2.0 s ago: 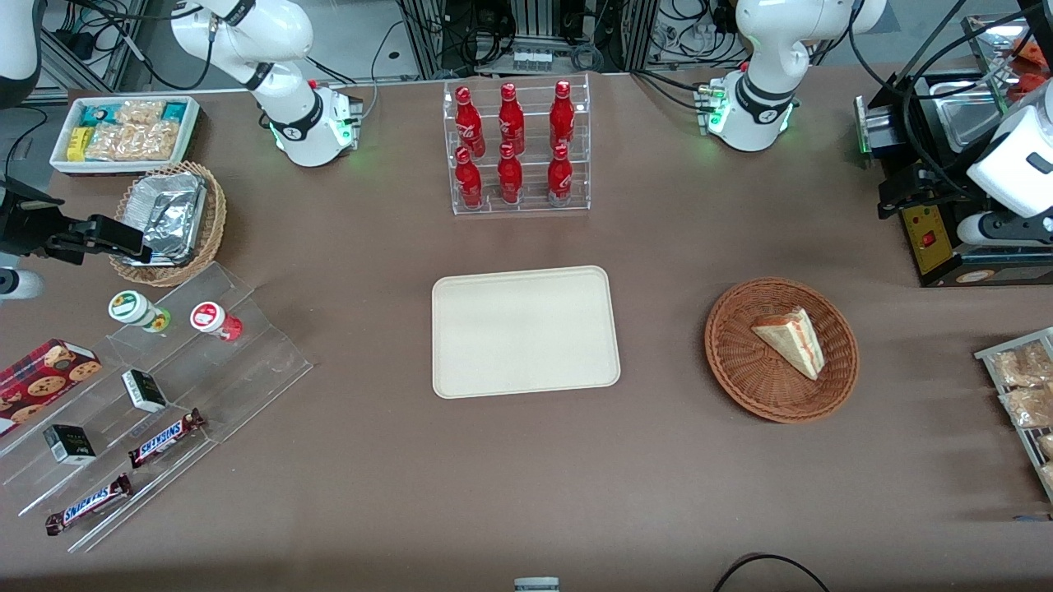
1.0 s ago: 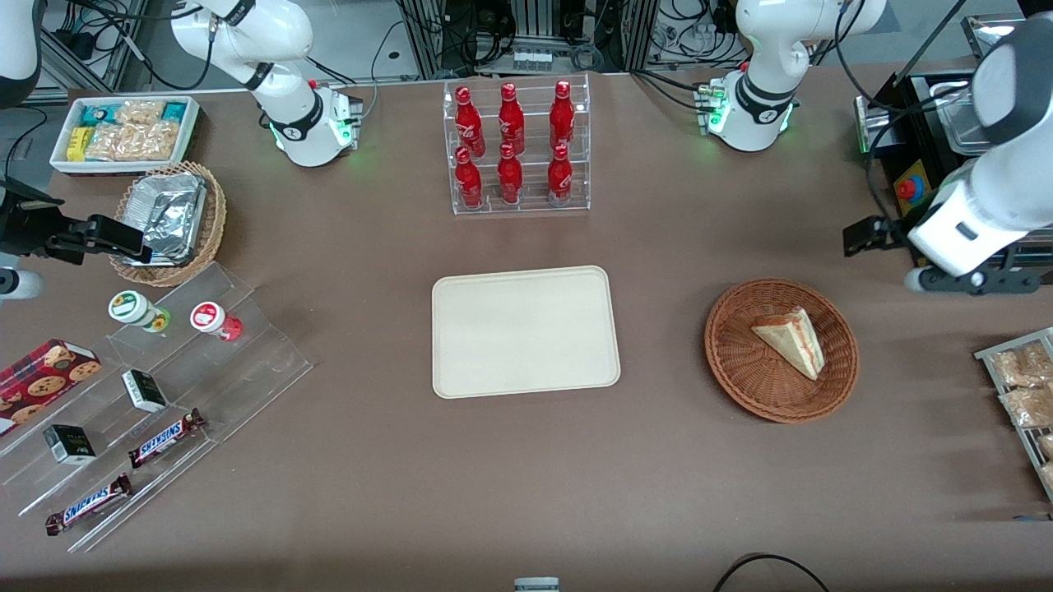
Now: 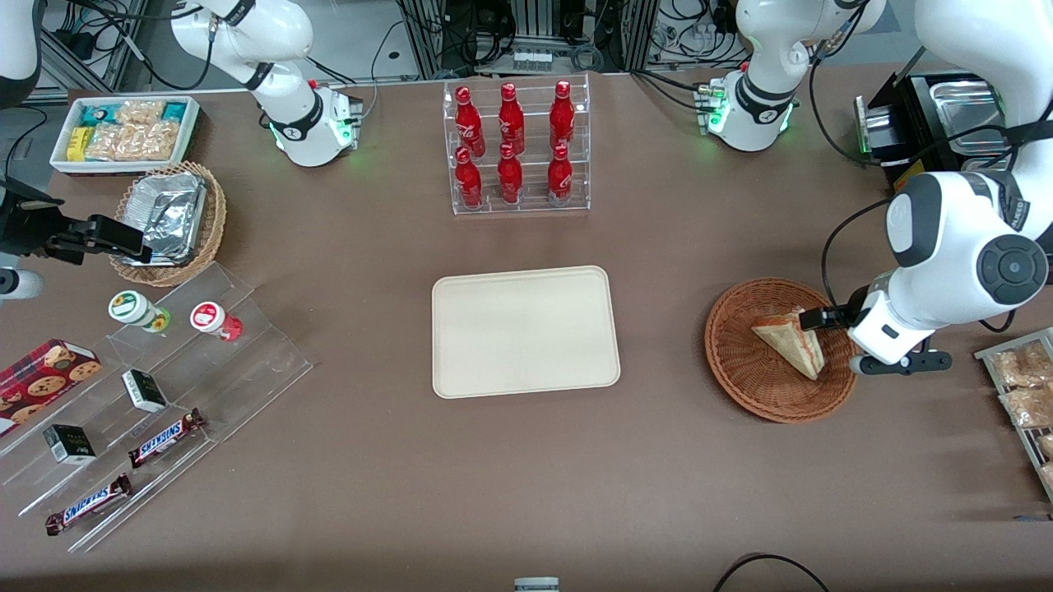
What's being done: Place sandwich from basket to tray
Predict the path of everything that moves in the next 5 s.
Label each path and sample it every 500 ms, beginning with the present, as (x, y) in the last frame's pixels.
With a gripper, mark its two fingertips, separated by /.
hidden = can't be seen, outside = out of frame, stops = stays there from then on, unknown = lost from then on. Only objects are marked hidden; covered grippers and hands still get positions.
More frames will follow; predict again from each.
triangular sandwich: (793, 340) (793, 340) (793, 340) (793, 340) (793, 340) (793, 341) (799, 345) (803, 348) (784, 346) (696, 336) (635, 339)
gripper: (806, 326)/(856, 322) (801, 344)/(842, 321) (795, 334)/(834, 311) (790, 334)/(824, 310) (783, 339)/(815, 314) (779, 338)/(806, 314) (785, 332)/(795, 323) (802, 336)/(807, 331) (786, 330)/(793, 326) (694, 316)/(702, 314) (597, 320)/(605, 319)

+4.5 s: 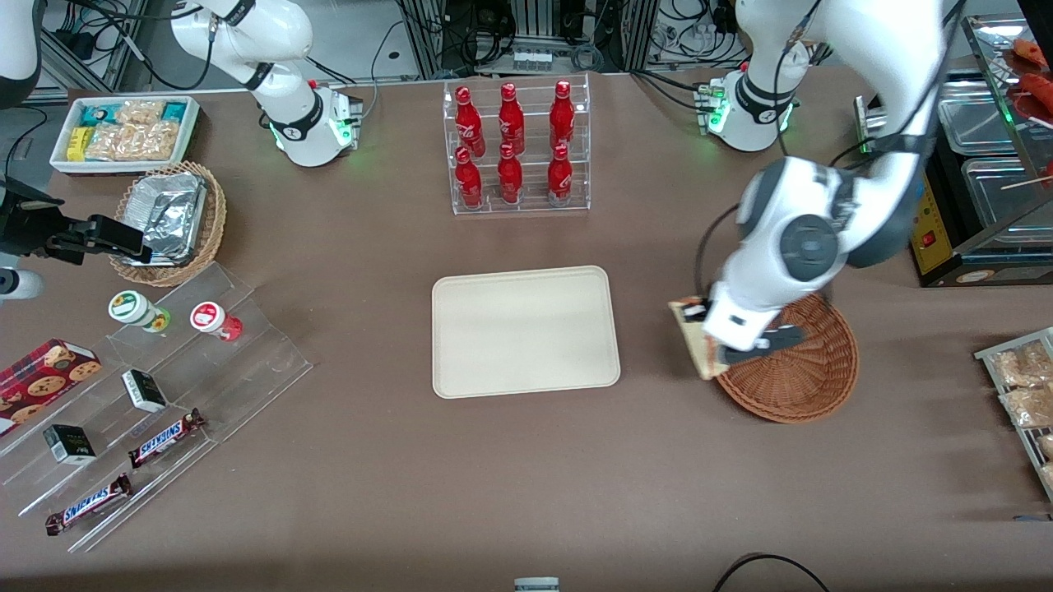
triangular sandwich: (701, 335) (639, 339) (578, 342) (544, 340) stops
gripper: (702, 317)/(710, 314) (605, 320)/(612, 319) (547, 322)/(555, 322) (540, 314)/(548, 314) (530, 303)/(537, 301) (534, 311)/(541, 310) (534, 313)/(542, 312) (525, 318)/(546, 314) (511, 320)/(556, 312) (541, 304)/(593, 299) (654, 312)/(713, 310)

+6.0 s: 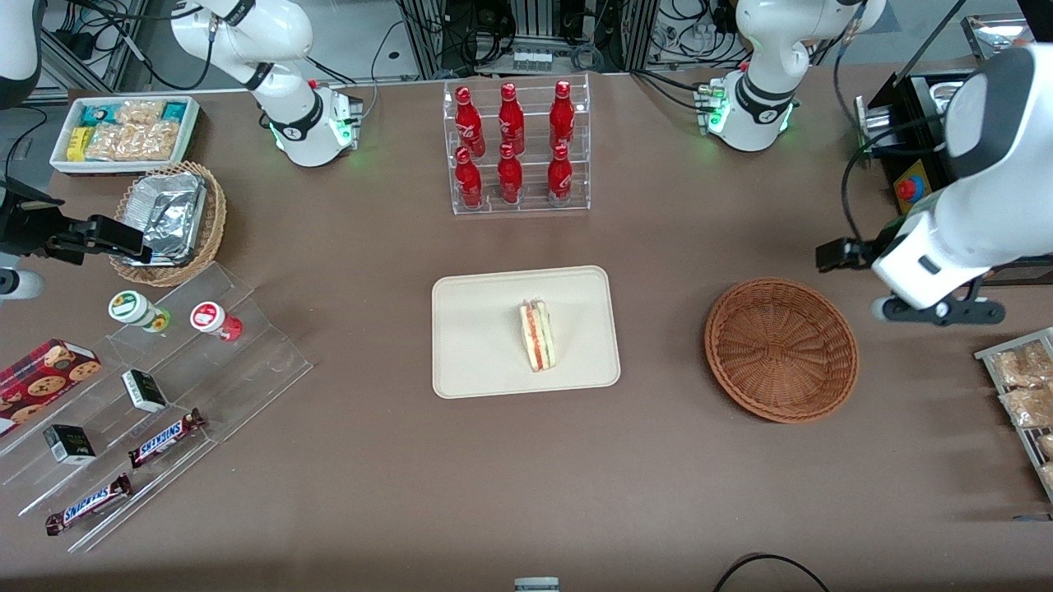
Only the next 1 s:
gripper: (823, 267)/(887, 268) (843, 229)/(910, 229) unknown

